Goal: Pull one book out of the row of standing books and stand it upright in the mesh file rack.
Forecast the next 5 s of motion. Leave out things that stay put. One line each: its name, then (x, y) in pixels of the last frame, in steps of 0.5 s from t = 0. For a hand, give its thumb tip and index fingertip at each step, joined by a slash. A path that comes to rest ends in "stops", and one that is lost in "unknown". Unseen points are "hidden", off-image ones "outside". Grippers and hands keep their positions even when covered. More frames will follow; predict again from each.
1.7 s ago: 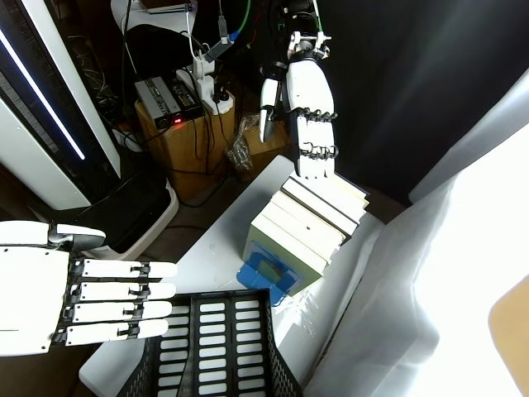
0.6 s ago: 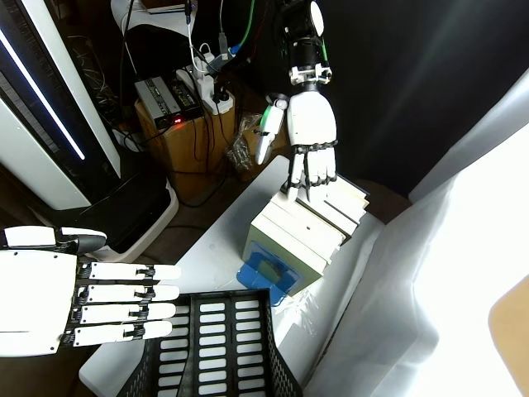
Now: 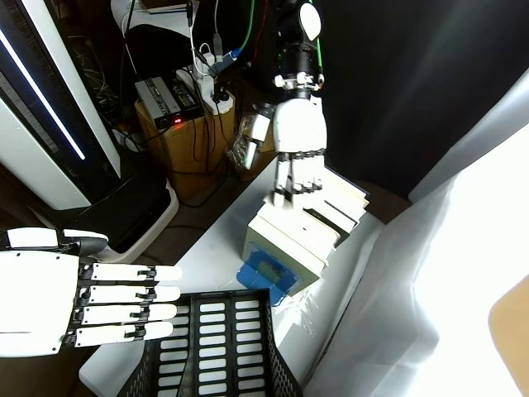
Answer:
beige paperback book: (291, 227) (283, 222) (274, 216) (267, 211) (263, 210) stops
left robot hand: (107, 241)/(181, 273) (106, 241)/(180, 275) (105, 241)/(178, 278) (105, 241)/(177, 279) (104, 242)/(176, 280) (103, 234)/(178, 265) (101, 220)/(180, 241) (132, 198)/(211, 193) (170, 184)/(230, 170) (201, 173)/(244, 153) (202, 176)/(240, 154)
right robot hand: (248, 168)/(277, 206) (232, 154)/(259, 194) (216, 140)/(242, 182) (200, 128)/(224, 172) (195, 120)/(217, 166) (203, 109)/(230, 156) (216, 93)/(250, 142) (279, 84)/(330, 122) (295, 89)/(347, 118) (310, 94)/(362, 115) (315, 96)/(370, 115)

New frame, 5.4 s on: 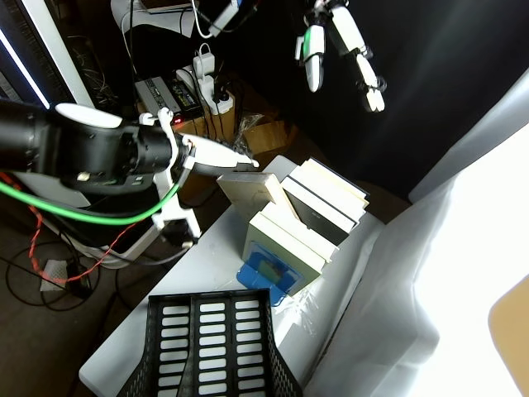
left robot hand: (197, 177)/(236, 157) (195, 173)/(236, 152) (193, 171)/(235, 149) (193, 170)/(236, 147) (196, 172)/(243, 149) (204, 178)/(252, 154) (212, 184)/(260, 159) (213, 190)/(260, 164) (217, 195)/(262, 169) (221, 198)/(266, 171) (226, 200)/(271, 175)
right robot hand: (314, 91)/(369, 110) (317, 84)/(371, 101) (318, 79)/(371, 95) (319, 90)/(376, 108) (321, 108)/(383, 128) (325, 110)/(384, 131) (329, 112)/(386, 134) (332, 106)/(392, 124) (338, 102)/(397, 118) (340, 99)/(399, 114) (339, 93)/(397, 112)

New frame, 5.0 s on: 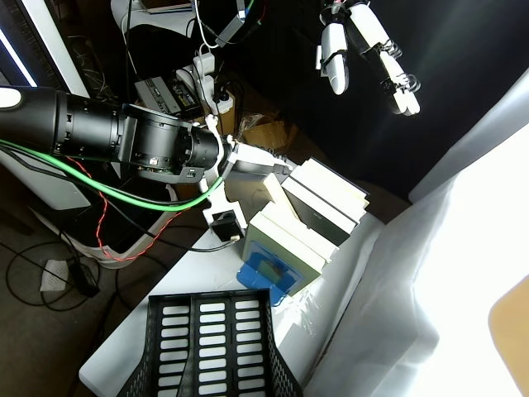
beige paperback book: (262, 209) (260, 211) (259, 212) (258, 211) (257, 206) (256, 202) (259, 197) (265, 191) (276, 189) (266, 209) (197, 276)
left robot hand: (226, 200)/(271, 175) (230, 201)/(263, 190) (232, 201)/(259, 191) (231, 199)/(258, 189) (227, 192)/(254, 181) (224, 184)/(252, 173) (226, 179)/(258, 168) (231, 175)/(269, 164) (242, 171)/(288, 156) (235, 187)/(290, 167) (156, 263)/(233, 238)
right robot hand: (339, 93)/(397, 112) (340, 88)/(396, 107) (340, 89)/(373, 107) (336, 84)/(385, 94) (337, 81)/(394, 94) (340, 78)/(402, 93) (347, 76)/(406, 90) (348, 74)/(408, 90) (346, 76)/(407, 94) (342, 82)/(400, 101) (340, 85)/(399, 104)

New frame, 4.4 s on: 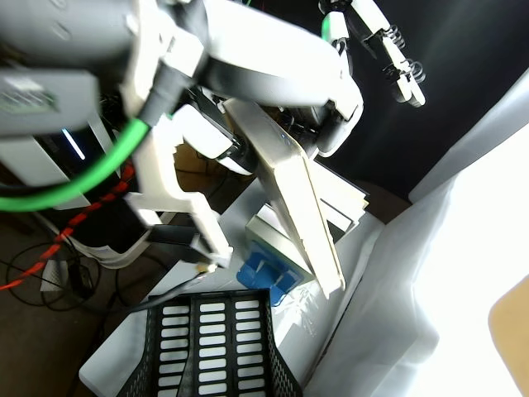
beige paperback book: (280, 195) (211, 263) (142, 330) (70, 395) (147, 389) (193, 357) (215, 324) (228, 319) (227, 338) (222, 362) (217, 383)
left robot hand: (251, 172)/(302, 153) (172, 248)/(244, 224) (92, 324)/(187, 295) (17, 395)/(132, 382) (117, 353)/(199, 328) (159, 324)/(222, 316) (191, 310)/(239, 307) (212, 306)/(252, 305) (214, 323)/(255, 322) (210, 349)/(253, 349) (202, 370)/(254, 369)
right robot hand: (342, 82)/(400, 101) (340, 85)/(399, 103) (338, 88)/(398, 106) (336, 92)/(396, 110) (333, 93)/(393, 112) (331, 93)/(389, 112) (328, 94)/(383, 113) (326, 95)/(380, 115) (324, 97)/(377, 117) (322, 100)/(376, 119) (321, 101)/(374, 121)

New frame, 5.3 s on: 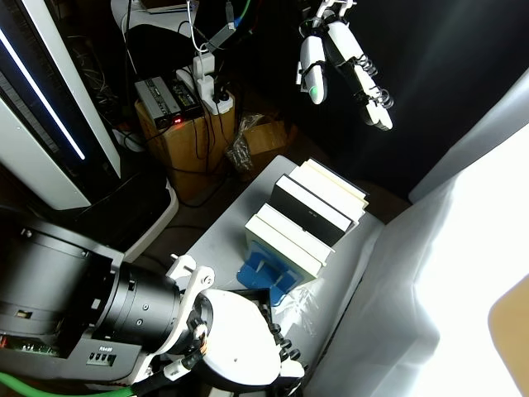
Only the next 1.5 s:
beige paperback book: (222, 385) (239, 372) (245, 361) (246, 359)
left robot hand: (197, 376)/(274, 364) (195, 349)/(287, 331) (194, 257)/(293, 257) (180, 185)/(277, 207)
right robot hand: (317, 103)/(370, 124) (316, 104)/(368, 125) (314, 108)/(371, 130) (297, 109)/(352, 131)

